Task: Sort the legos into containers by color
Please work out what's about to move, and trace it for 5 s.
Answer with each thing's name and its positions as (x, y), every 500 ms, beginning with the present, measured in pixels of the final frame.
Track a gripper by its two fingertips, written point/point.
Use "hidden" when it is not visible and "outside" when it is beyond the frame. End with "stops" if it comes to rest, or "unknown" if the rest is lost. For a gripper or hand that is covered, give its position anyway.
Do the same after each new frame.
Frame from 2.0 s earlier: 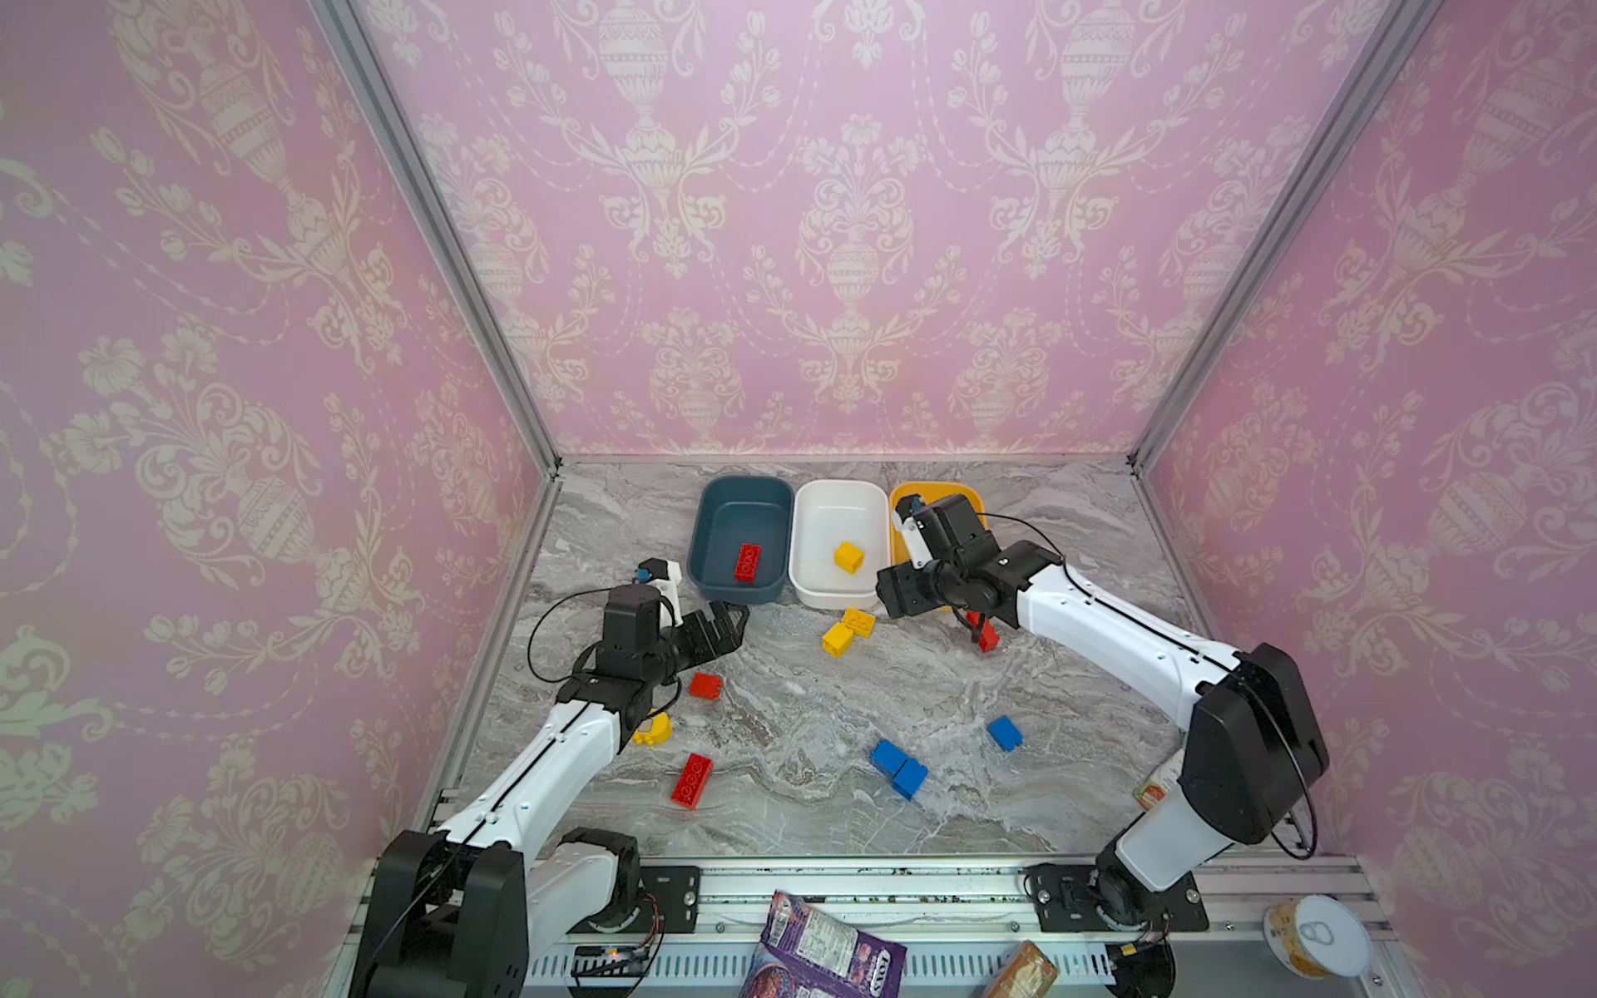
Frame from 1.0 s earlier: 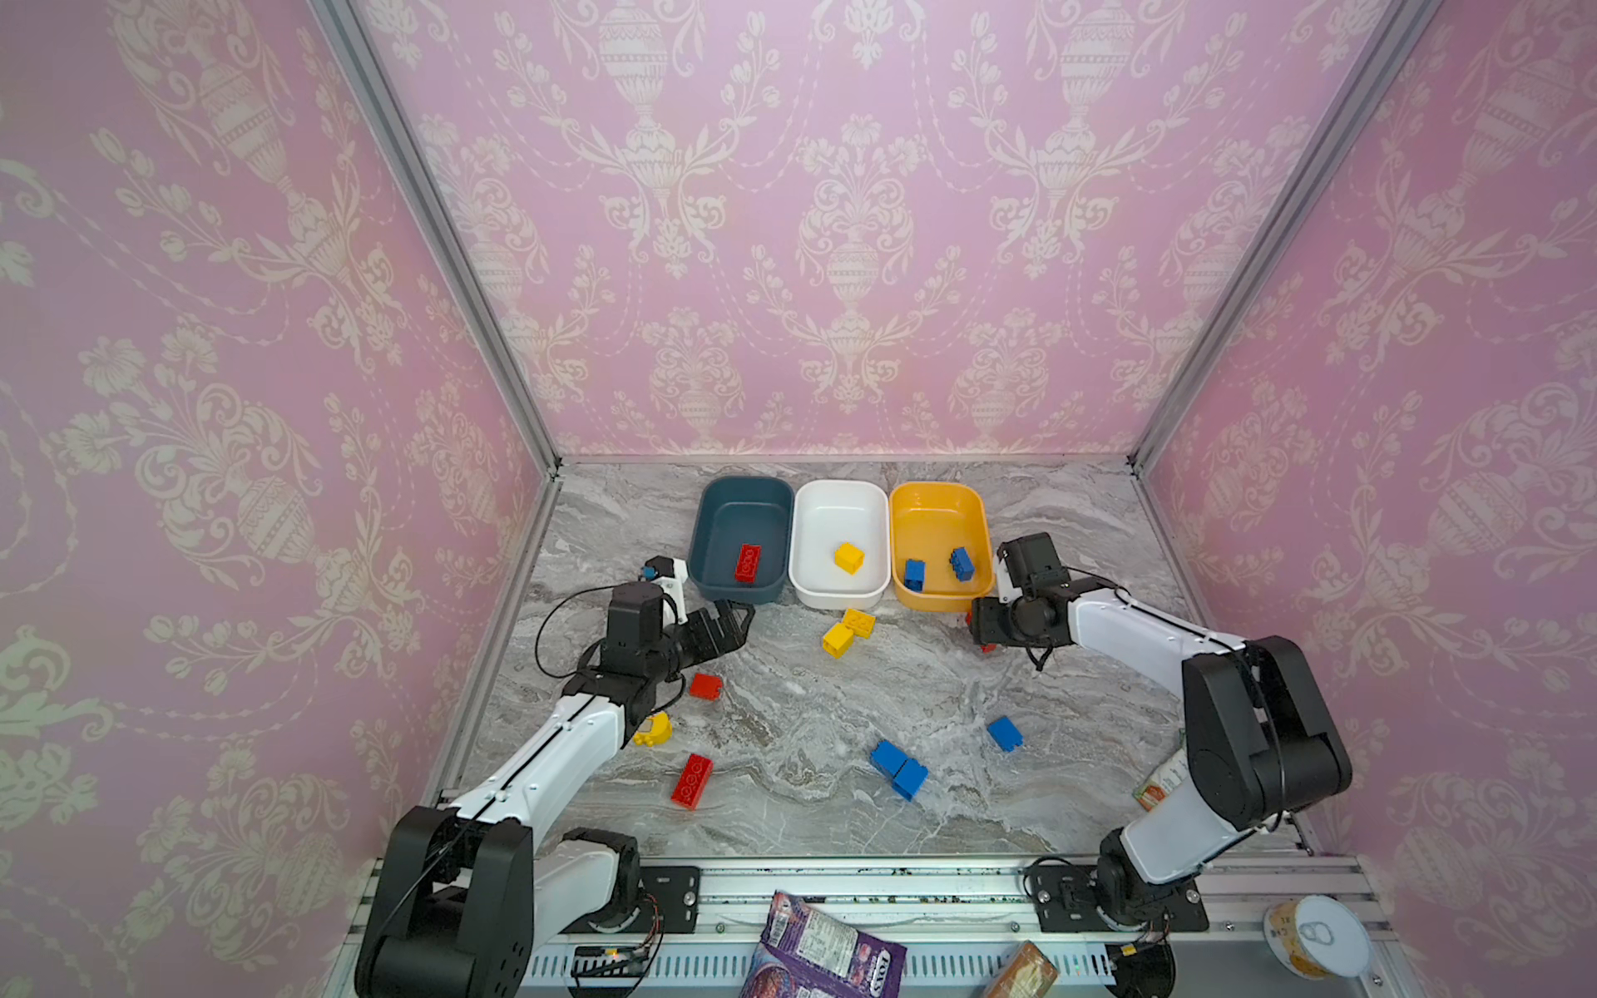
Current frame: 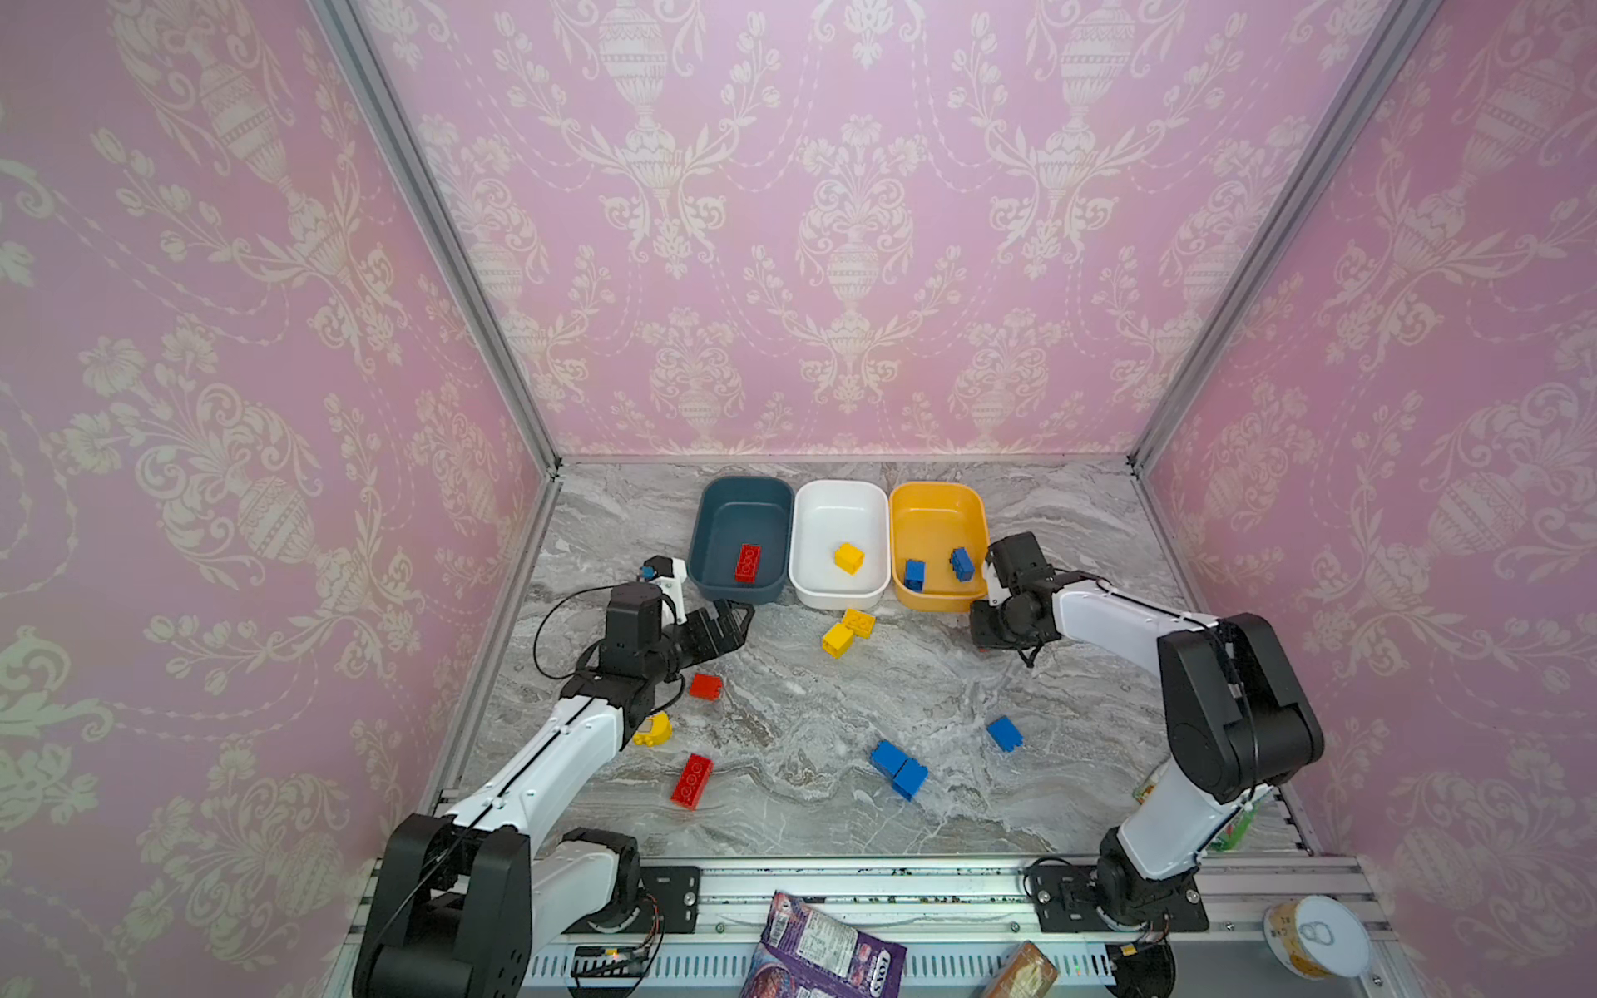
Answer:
red lego brick: hidden hidden (939, 610) (867, 575) (795, 546) (766, 543) (766, 559) stops
robot's right gripper: (974, 635)/(993, 635) (975, 641)/(990, 640) (946, 637)/(961, 635) (847, 579)/(861, 575) (777, 558)/(790, 554) (756, 542)/(771, 538) (755, 550)/(775, 544) (778, 569)/(810, 558) (833, 633)/(869, 616) (858, 723)/(890, 693) (865, 762)/(893, 721)

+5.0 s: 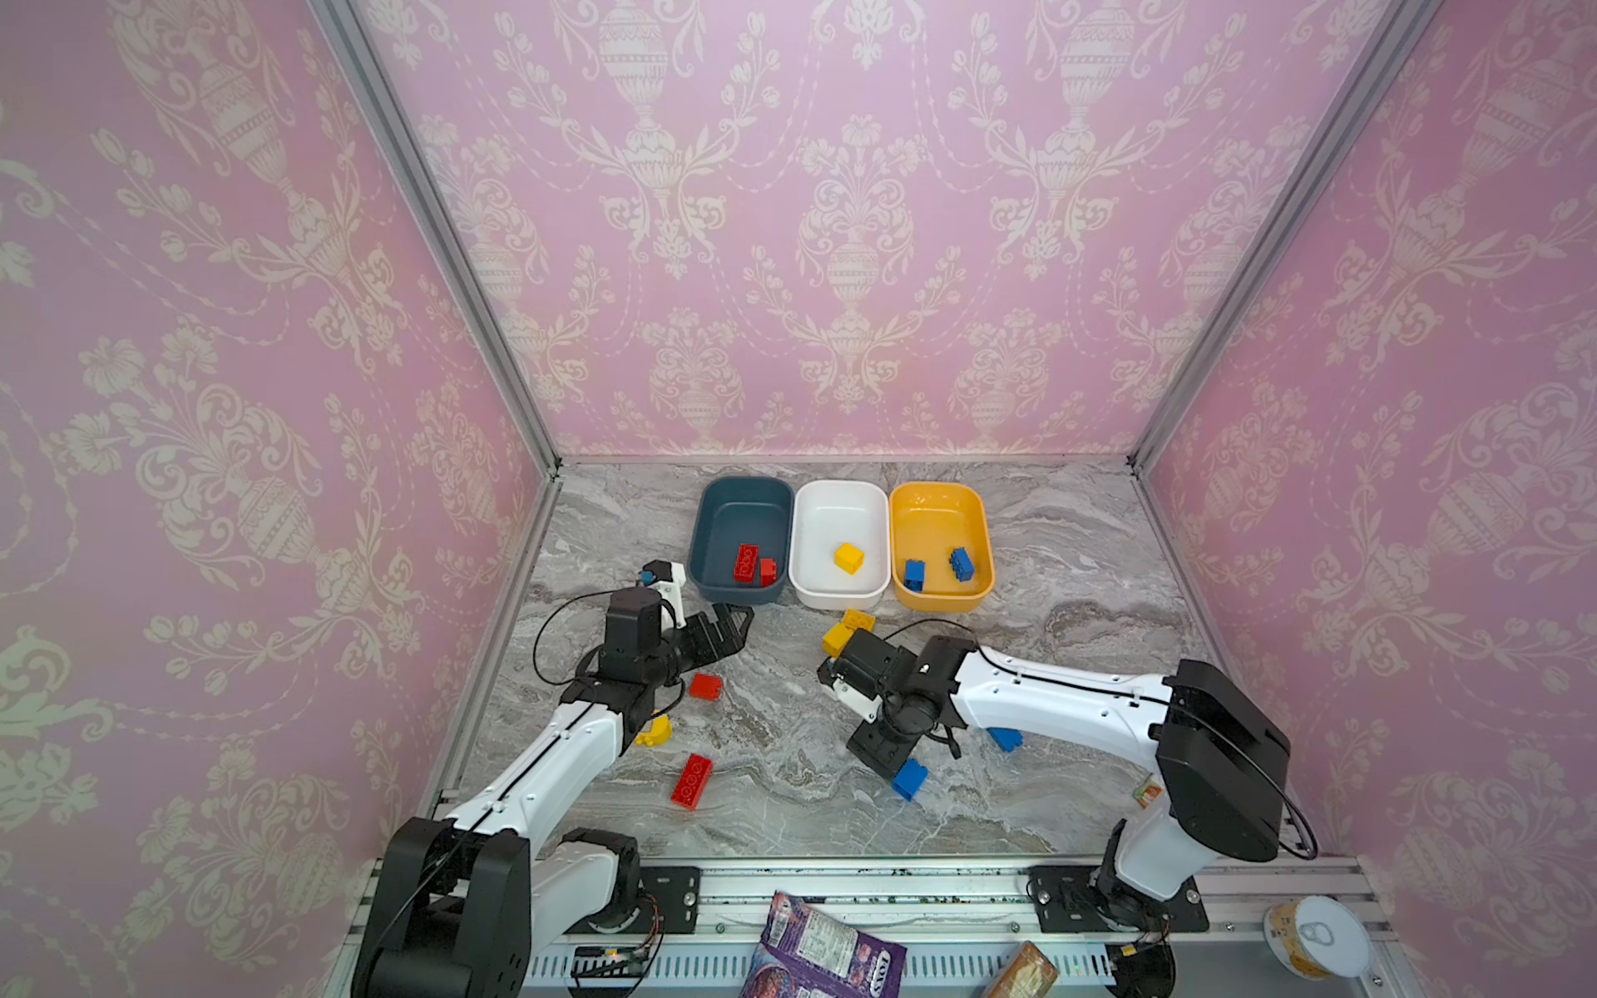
robot's left gripper: (705, 629)/(751, 612) (705, 629)/(751, 612) (705, 629)/(751, 612) (705, 629)/(751, 612) (705, 629)/(751, 612) (706, 626)/(751, 609) (705, 625)/(750, 608) (705, 627)/(750, 610) (698, 648)/(748, 629) (694, 665)/(747, 659) (689, 687)/(737, 688)
robot's right gripper: (865, 762)/(893, 721) (872, 776)/(894, 739) (880, 767)/(892, 747) (886, 750)/(898, 731) (906, 617)/(924, 605) (932, 544)/(951, 538) (923, 547)/(957, 540) (922, 545)/(957, 538) (917, 564)/(962, 557) (919, 613)/(971, 607) (923, 638)/(975, 632)

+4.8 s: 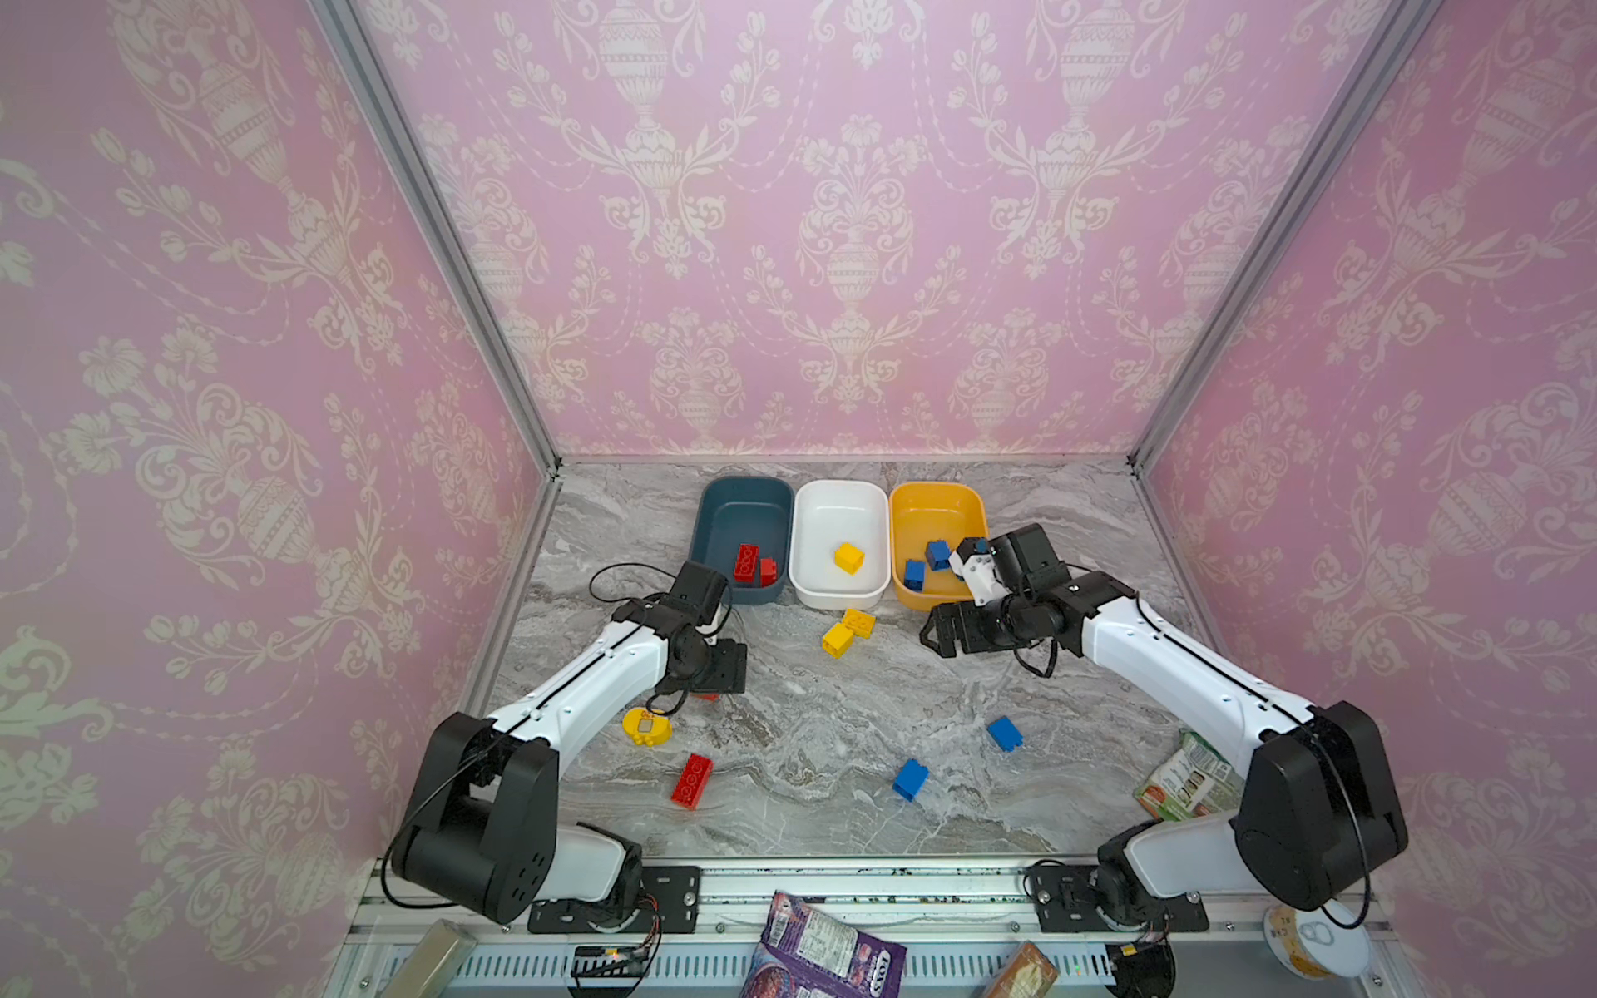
small red lego brick: (706, 686) hidden hidden hidden hidden hidden (729, 531) hidden hidden hidden (729, 526)
robot's left gripper: (691, 681)/(741, 680) (687, 685)/(733, 688) (689, 688)/(728, 691) (694, 690)/(724, 692) (696, 672)/(724, 674) (708, 570)/(736, 572) (718, 518)/(743, 519) (712, 513)/(754, 514) (717, 526)/(763, 522) (721, 546)/(768, 537) (718, 558)/(768, 548)
robot's right gripper: (922, 638)/(974, 632) (923, 638)/(975, 632) (925, 640)/(976, 635) (925, 641)/(977, 636) (929, 643)/(981, 638) (930, 640)/(983, 636) (931, 638)/(983, 635) (933, 643)/(986, 640) (955, 674)/(1013, 674) (970, 710)/(1028, 713) (963, 735)/(1019, 734)

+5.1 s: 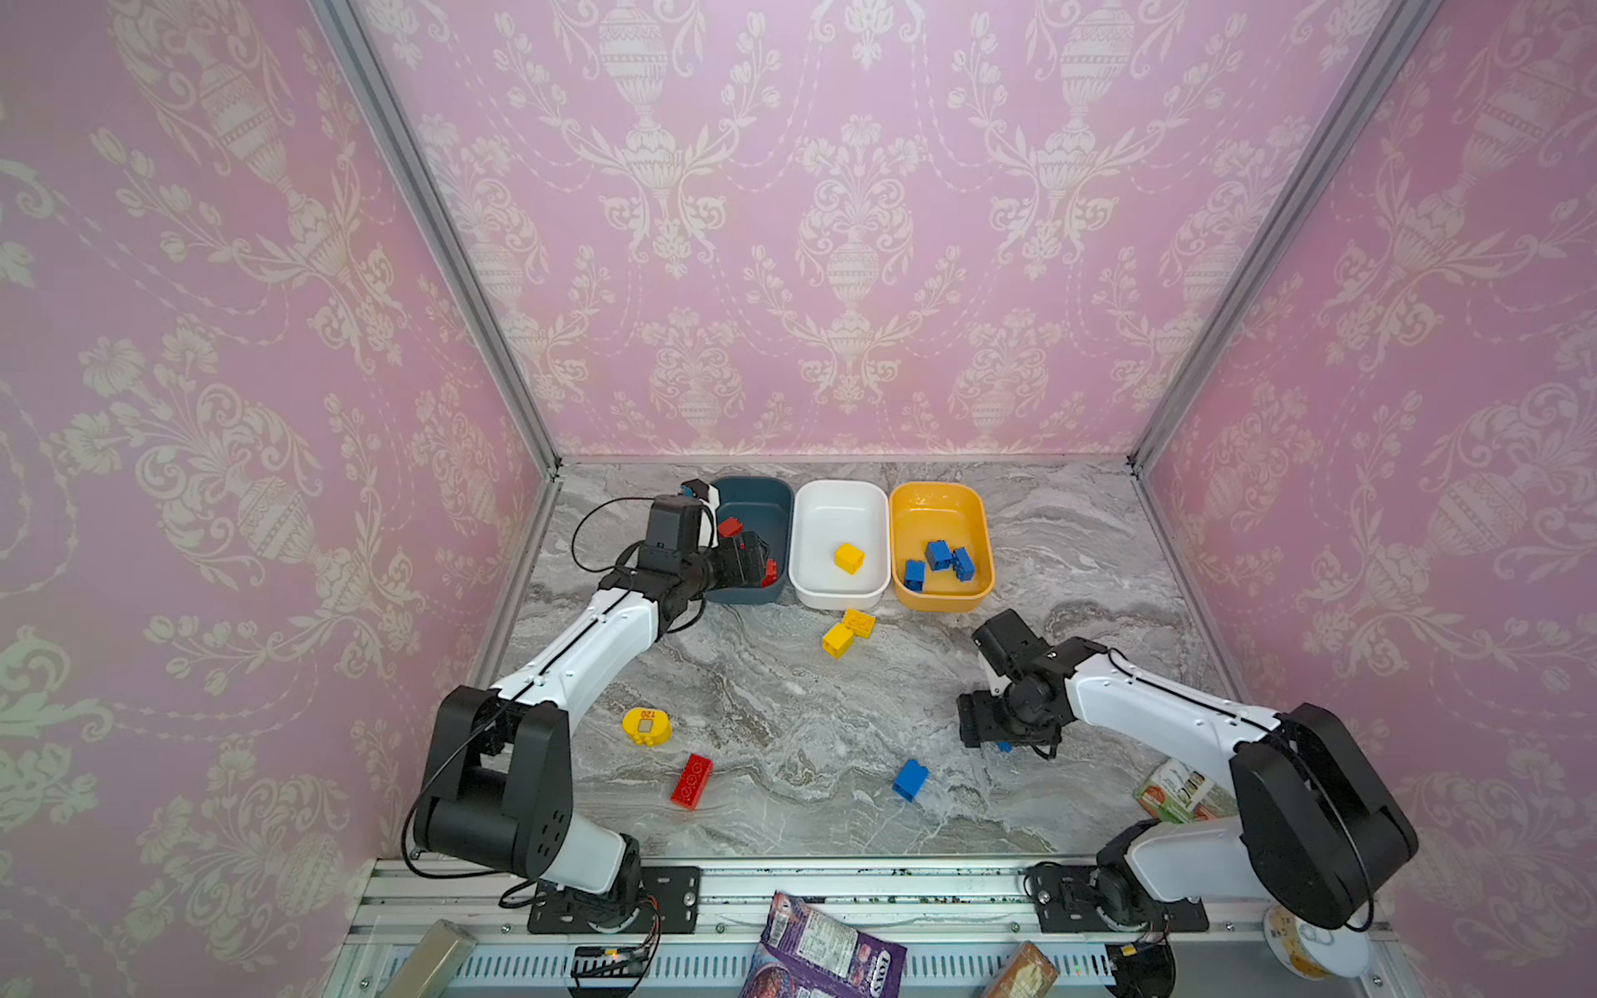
blue lego brick: (1003, 731) hidden hidden hidden hidden hidden hidden (943, 536) stops
robot's left gripper: (718, 559)/(768, 549) (718, 558)/(768, 548) (714, 567)/(766, 557) (708, 590)/(761, 578) (705, 609)/(757, 595) (704, 609)/(757, 596) (703, 617)/(755, 603) (690, 640)/(745, 623) (649, 676)/(709, 648) (626, 716)/(674, 664) (628, 747)/(664, 692)
robot's right gripper: (962, 736)/(1016, 735) (971, 737)/(1003, 735) (978, 735)/(1000, 734) (953, 657)/(974, 655) (955, 558)/(975, 558) (951, 524)/(970, 524) (940, 520)/(976, 519) (944, 521)/(983, 521) (939, 550)/(986, 549) (933, 583)/(986, 584) (932, 604)/(987, 606)

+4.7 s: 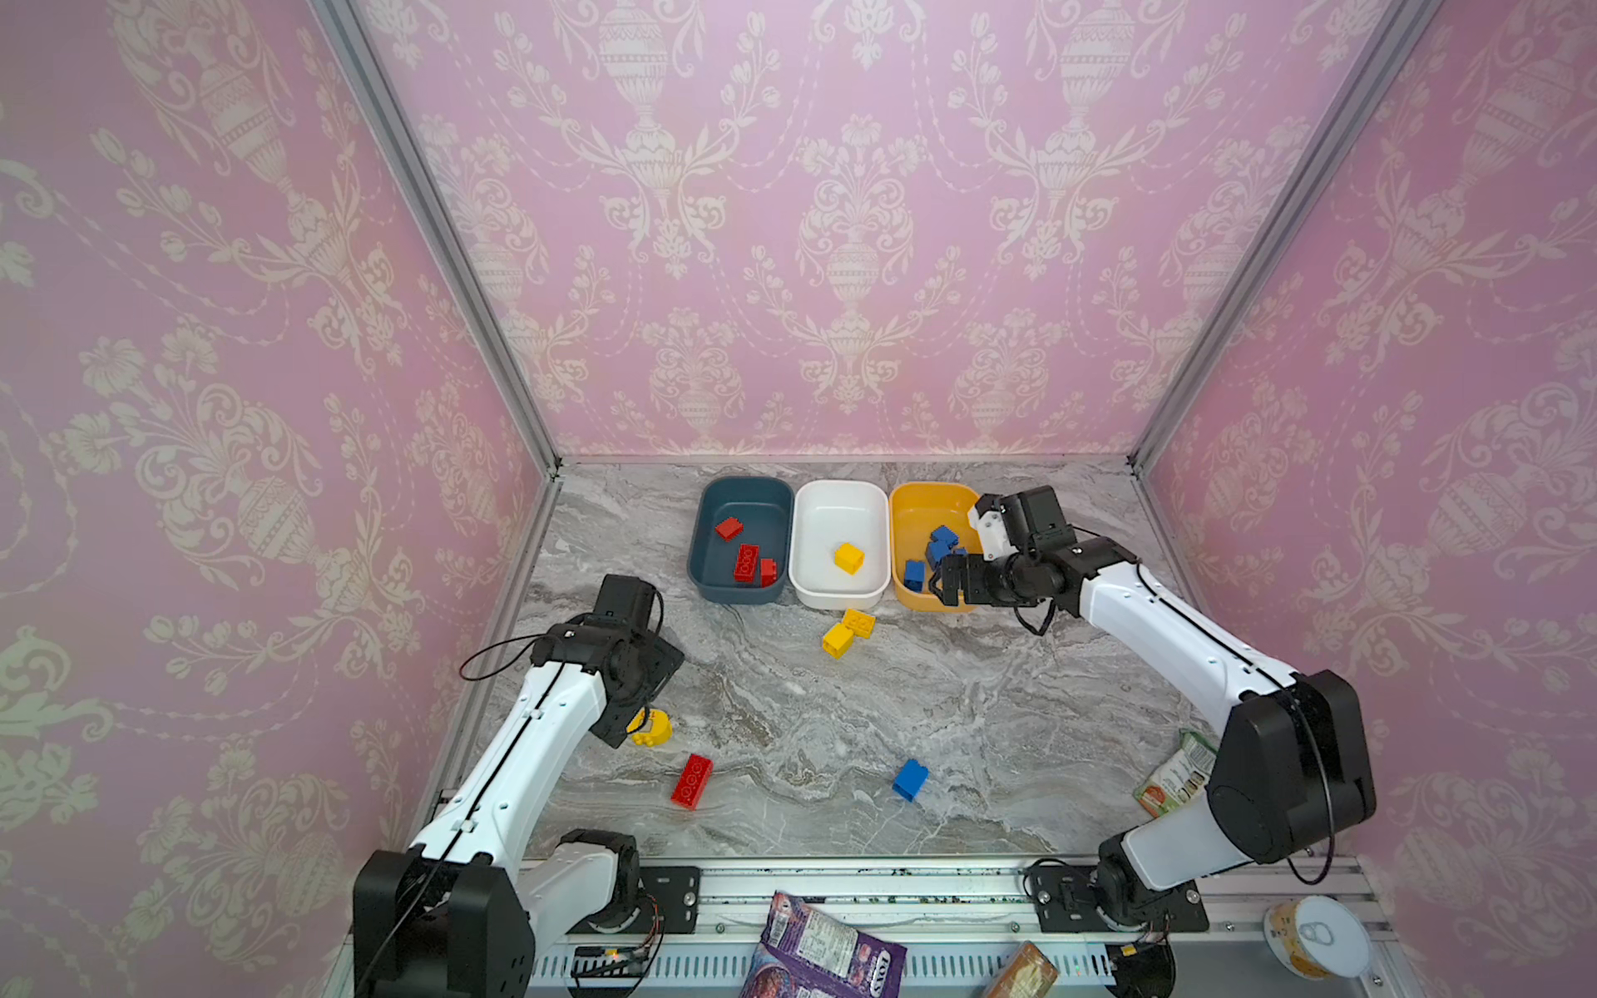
round yellow lego piece: (646, 726) (646, 726) (646, 726) (648, 726) (651, 726) (674, 664) (749, 582) hidden (823, 564) stops
robot's left gripper: (622, 724)/(664, 669) (627, 761)/(660, 704) (632, 752)/(658, 702) (636, 750)/(655, 716) (640, 741)/(654, 714) (662, 675)/(679, 650) (734, 580)/(756, 563) (801, 530)/(826, 521) (805, 530)/(838, 522) (803, 531)/(842, 521) (798, 544)/(844, 531)
robot's right gripper: (931, 586)/(986, 587) (933, 605)/(988, 607) (934, 606)/(989, 609) (935, 608)/(991, 612) (936, 610)/(992, 614) (943, 626)/(999, 631) (946, 629)/(1003, 635) (945, 628)/(1002, 635) (941, 631)/(998, 636) (938, 633)/(995, 638) (910, 673)/(966, 662)

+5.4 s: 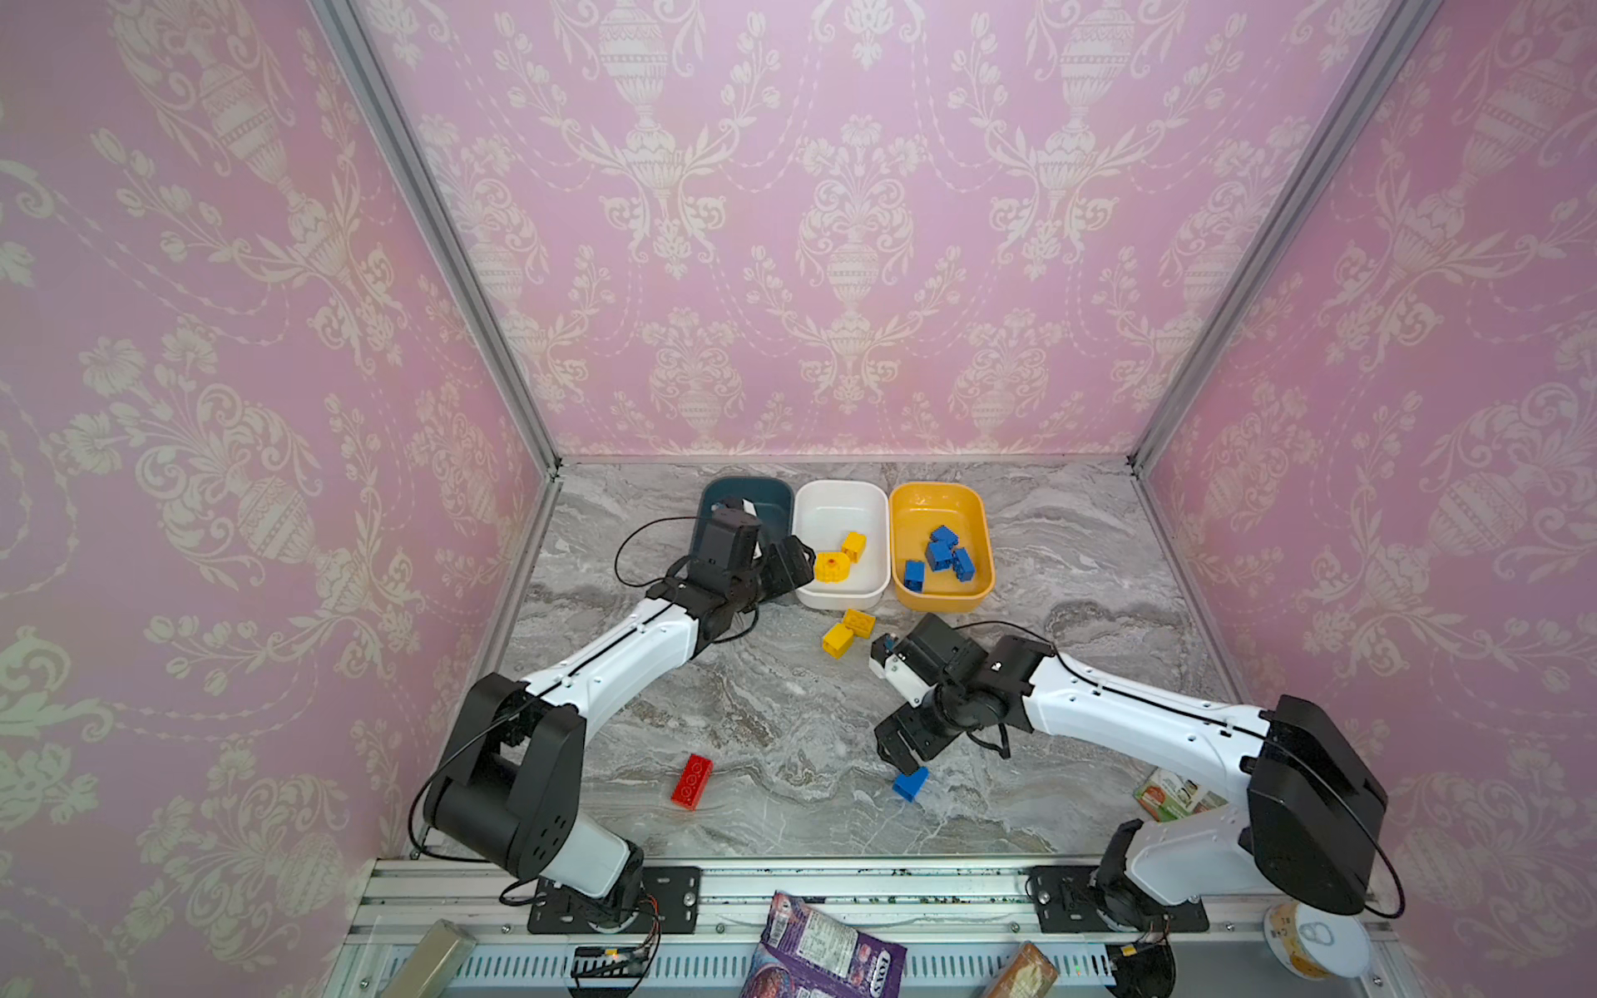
blue lego brick: (911, 778) hidden hidden hidden hidden hidden hidden (913, 529) (911, 520) (911, 519) hidden
robot's left gripper: (768, 575)/(812, 555) (721, 603)/(764, 576) (715, 620)/(759, 591) (715, 624)/(759, 595) (717, 634)/(761, 604) (717, 643)/(761, 613) (715, 652)/(760, 622) (713, 658)/(757, 628) stops
robot's right gripper: (882, 754)/(929, 714) (889, 799)/(922, 752) (897, 798)/(920, 763) (902, 790)/(918, 765) (906, 695)/(928, 677) (935, 557)/(962, 550) (923, 524)/(948, 520) (907, 517)/(944, 511) (906, 525)/(945, 519) (902, 536)/(945, 527) (856, 611)/(900, 594)

